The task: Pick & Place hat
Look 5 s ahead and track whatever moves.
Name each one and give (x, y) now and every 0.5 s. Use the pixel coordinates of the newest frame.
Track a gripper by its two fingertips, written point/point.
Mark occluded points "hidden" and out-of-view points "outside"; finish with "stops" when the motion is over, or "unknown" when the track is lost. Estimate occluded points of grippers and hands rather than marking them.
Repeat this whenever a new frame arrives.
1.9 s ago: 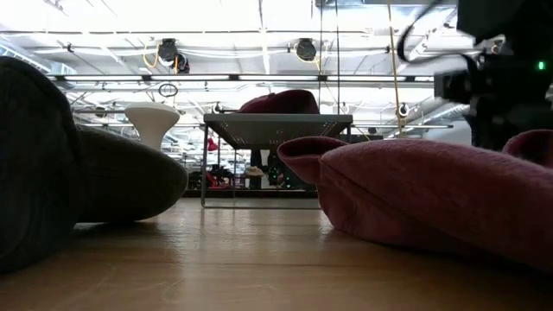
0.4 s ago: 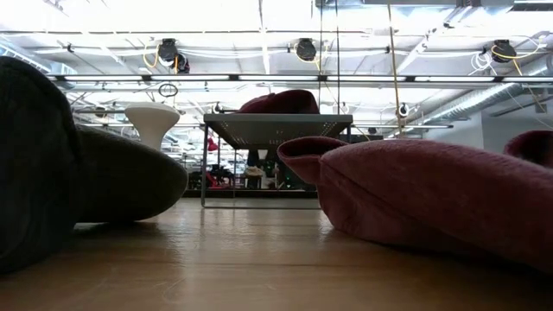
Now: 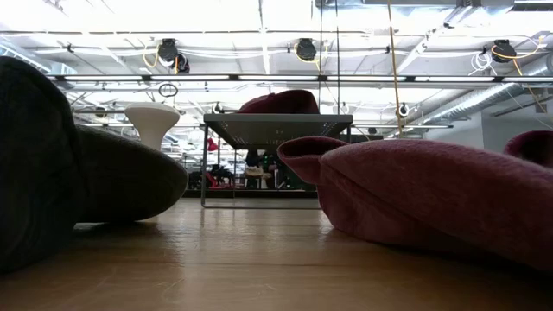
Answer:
maroon cap: hidden hidden hidden hidden hidden hidden hidden (208, 3) (226, 3) (256, 3) (285, 3)

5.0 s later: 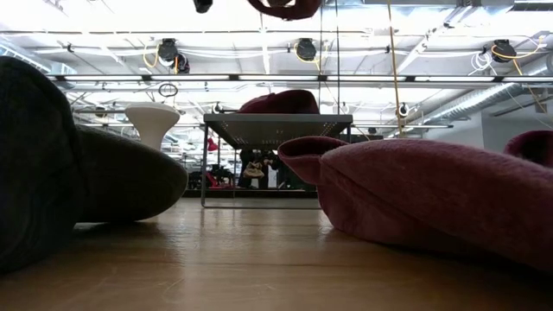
maroon cap: (285, 3) (295, 2) (298, 2) (279, 2) (298, 4) (311, 6) (299, 17) (291, 34) (286, 52) (280, 71) (277, 79)
robot's right gripper: outside outside outside outside outside outside outside outside (278, 26)/(278, 26) (282, 29)/(282, 28) (283, 40)/(283, 40)

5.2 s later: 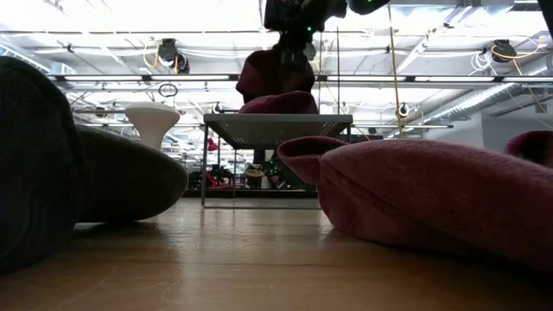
robot's right gripper: (282, 39)/(282, 39) (282, 51)/(282, 50) (282, 54)/(282, 49) (282, 60)/(282, 45) (274, 40)/(275, 24) (275, 3)/outside outside outside outside outside outside

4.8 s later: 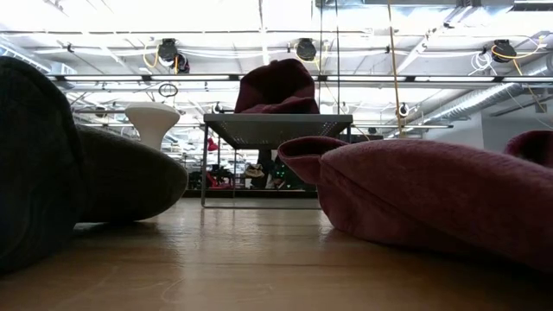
maroon cap: (436, 195) (436, 195) (430, 200) (393, 50) (365, 33) (337, 16) (323, 17) (307, 14) (308, 12) (309, 15) (266, 24)
robot's right gripper: outside outside outside (485, 50)/(485, 51) outside outside outside outside outside outside outside

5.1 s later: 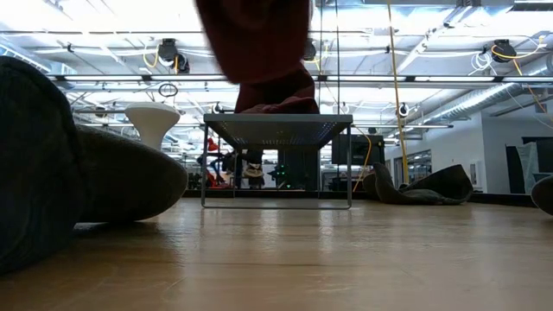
maroon cap: (276, 86) (276, 86) (276, 86) (276, 86) (276, 86) (277, 88) (279, 89) (279, 92) (280, 96) (281, 100) (281, 101)
maroon cap: (255, 26) (233, 14) (251, 10) (259, 26) (265, 41) (269, 55) (273, 69) (275, 76) (275, 79) stops
robot's left gripper: outside outside outside outside (259, 3)/(260, 4) (269, 31)/(270, 32) (273, 48)/(275, 49) (285, 81)/(286, 82) (286, 101)/(289, 103) (277, 90)/(290, 98) (266, 66)/(282, 73)

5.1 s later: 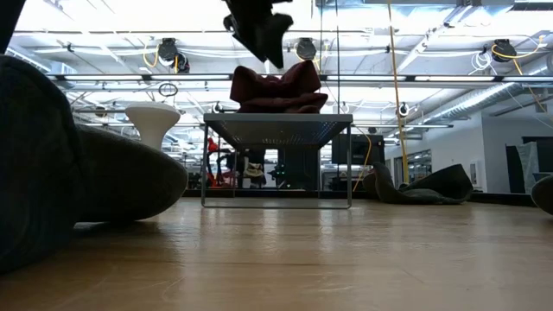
robot's left gripper: (265, 62)/(281, 67) (275, 11)/outside outside outside outside outside outside outside outside outside outside
robot's right gripper: outside outside outside outside outside outside/(371, 13) (380, 36)/(399, 45) (399, 75)/(420, 76) (395, 118)/(415, 117) (410, 154)/(431, 154) (411, 168)/(426, 170)

